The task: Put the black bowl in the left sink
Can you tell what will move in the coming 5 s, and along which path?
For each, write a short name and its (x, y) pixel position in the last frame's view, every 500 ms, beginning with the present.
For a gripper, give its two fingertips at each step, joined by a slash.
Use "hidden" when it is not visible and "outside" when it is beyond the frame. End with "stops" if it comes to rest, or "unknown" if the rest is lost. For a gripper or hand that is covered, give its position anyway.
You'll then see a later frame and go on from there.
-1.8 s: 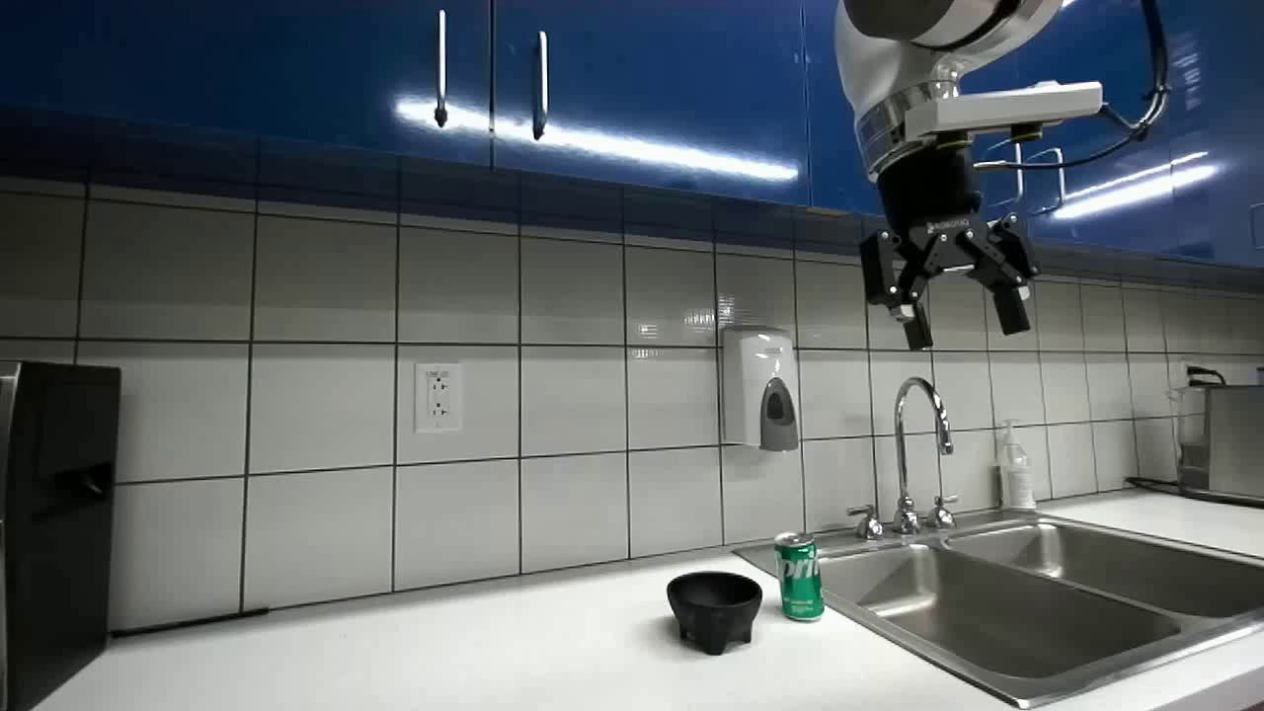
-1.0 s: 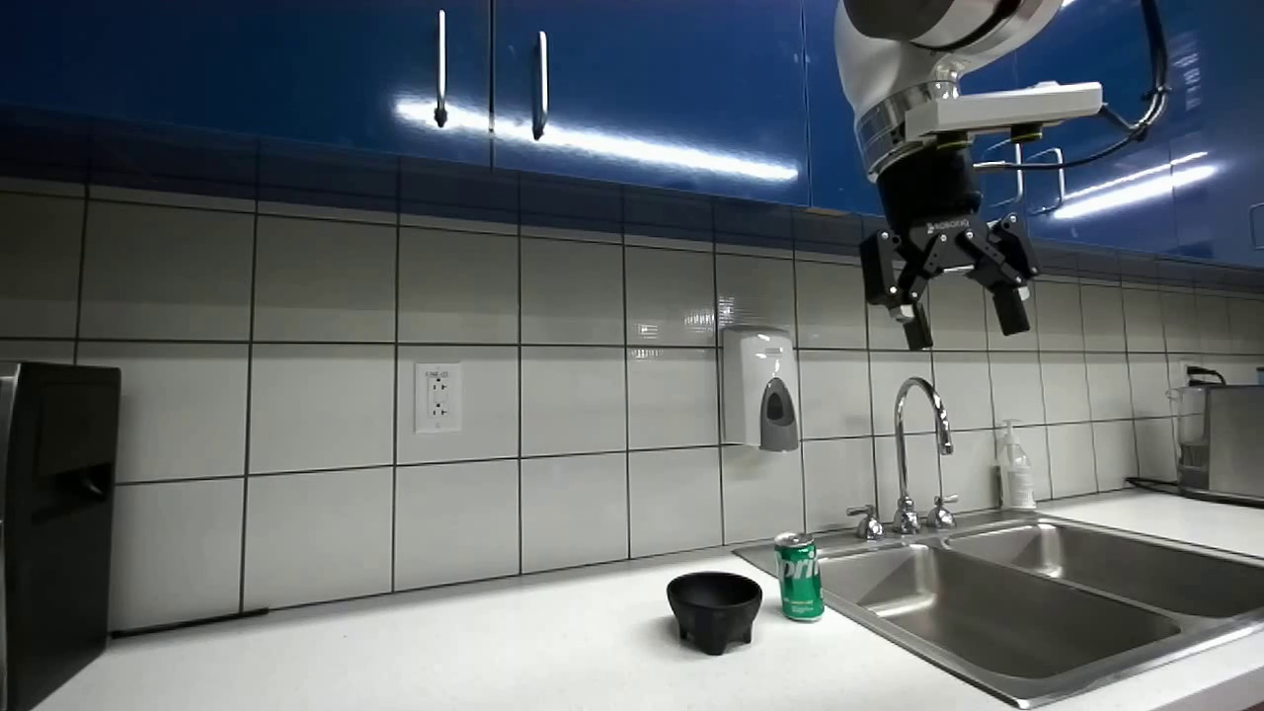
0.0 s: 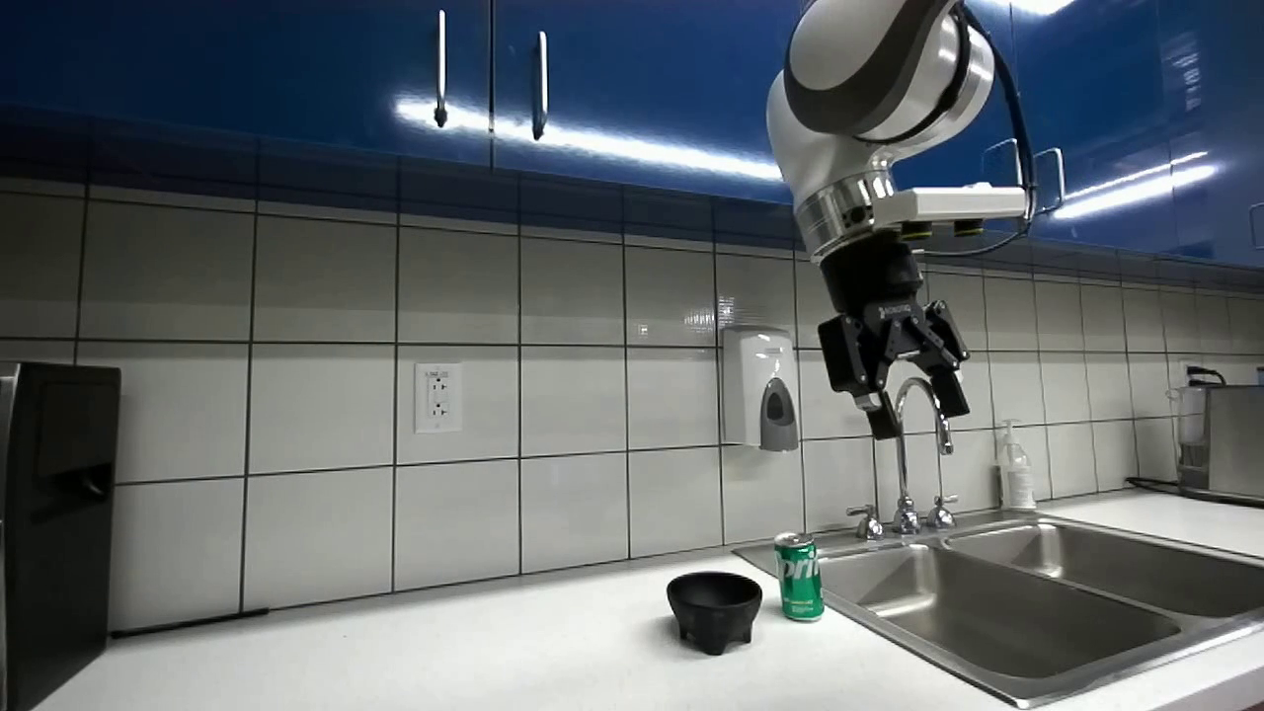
gripper: (951, 416)/(893, 436) (907, 470)/(855, 497) (866, 508)/(821, 546) (828, 524)/(784, 564) (781, 538)/(733, 575) (752, 557)/(702, 591) (724, 576)/(673, 608) (713, 585)/(661, 616) (710, 590)/(658, 619) (696, 608)/(674, 621) (687, 614)/(682, 616)

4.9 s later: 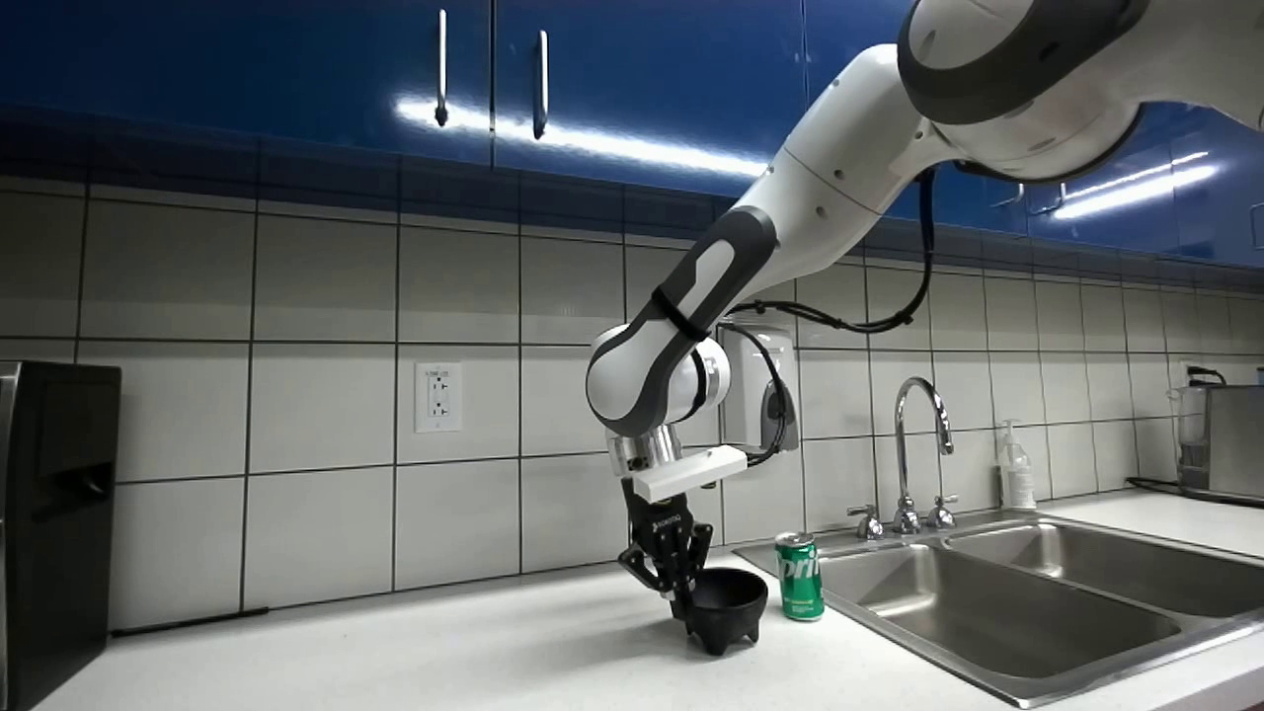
black bowl: (723, 608) (719, 606) (726, 567) (734, 524) (743, 482) (798, 464) (865, 466) (937, 470) (987, 484) (1006, 509) (1000, 551)
gripper: (687, 614)/(682, 616) (684, 612)/(680, 614) (665, 574)/(661, 576) (673, 529)/(668, 531) (705, 484)/(701, 485) (758, 462)/(753, 463) (818, 464)/(814, 465) (888, 467)/(883, 468) (953, 469)/(948, 470) (961, 501)/(956, 501) (956, 545)/(951, 545)

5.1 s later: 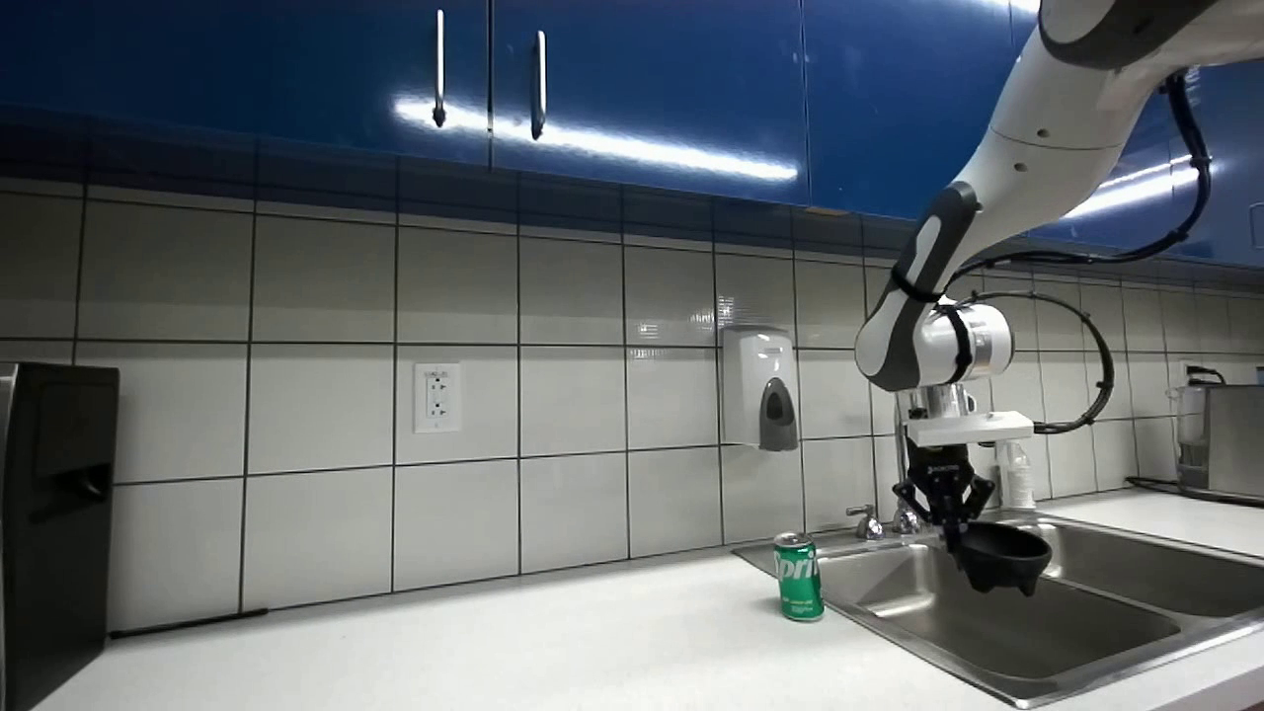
black bowl: (999, 557) (1003, 586) (1008, 615) (1007, 635) (1004, 651) (1004, 666) (1008, 678) stops
gripper: (956, 550)/(951, 551) (955, 585)/(950, 586) (964, 610)/(959, 611) (965, 625)/(960, 626) (963, 644)/(958, 644) (961, 658)/(956, 658) (966, 671)/(961, 672) (971, 674)/(963, 674) (993, 670)/(945, 670) (993, 647)/(927, 648) (969, 604)/(907, 603)

